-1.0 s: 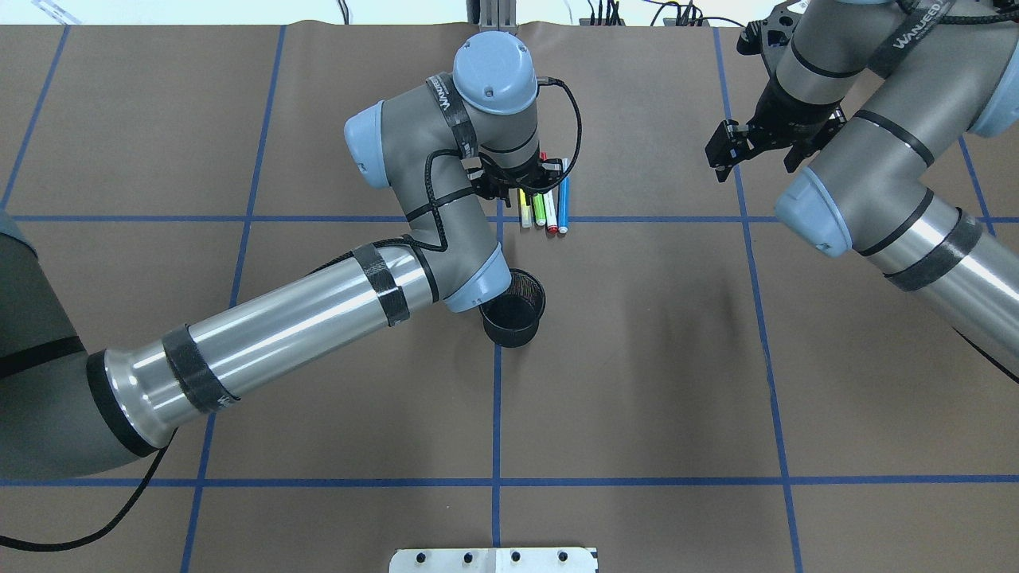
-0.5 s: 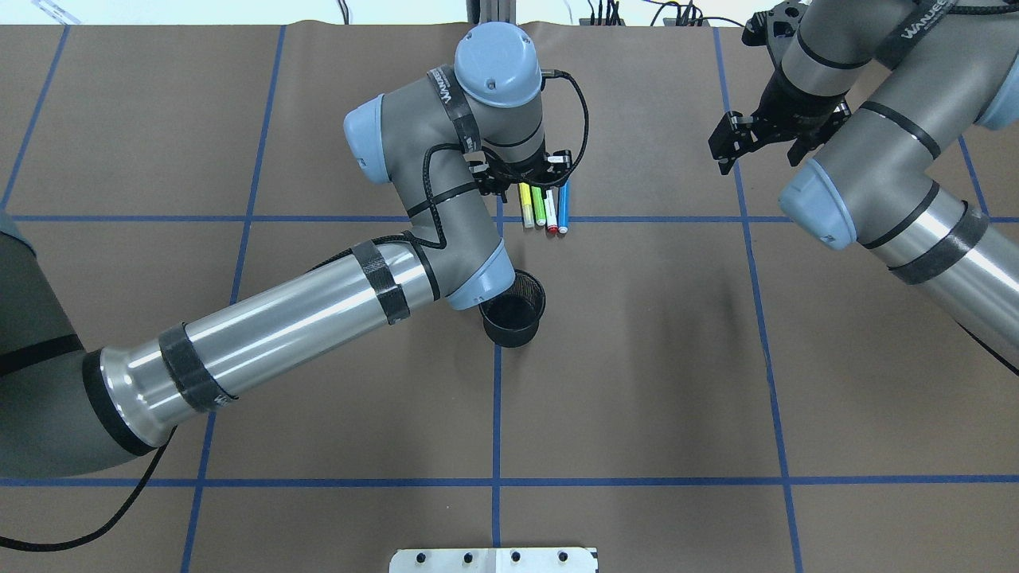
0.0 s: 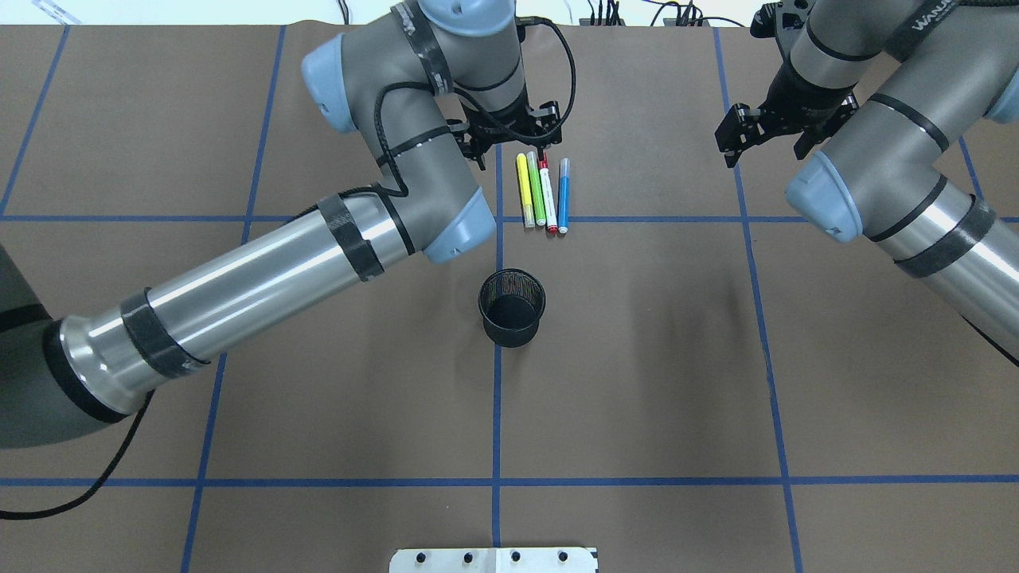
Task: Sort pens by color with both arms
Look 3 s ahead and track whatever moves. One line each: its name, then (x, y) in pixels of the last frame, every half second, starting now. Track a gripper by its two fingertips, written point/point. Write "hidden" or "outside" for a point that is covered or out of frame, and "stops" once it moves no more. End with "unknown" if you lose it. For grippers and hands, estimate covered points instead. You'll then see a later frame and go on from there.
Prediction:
robot's left gripper: (441, 128)/(502, 115) (299, 73)/(359, 65) (91, 43)/(150, 42) outside outside outside outside
robot's right gripper: (735, 152)/(799, 145) (762, 114)/(820, 112) (822, 81)/(878, 78) (905, 76)/(960, 69) (979, 121)/outside outside outside

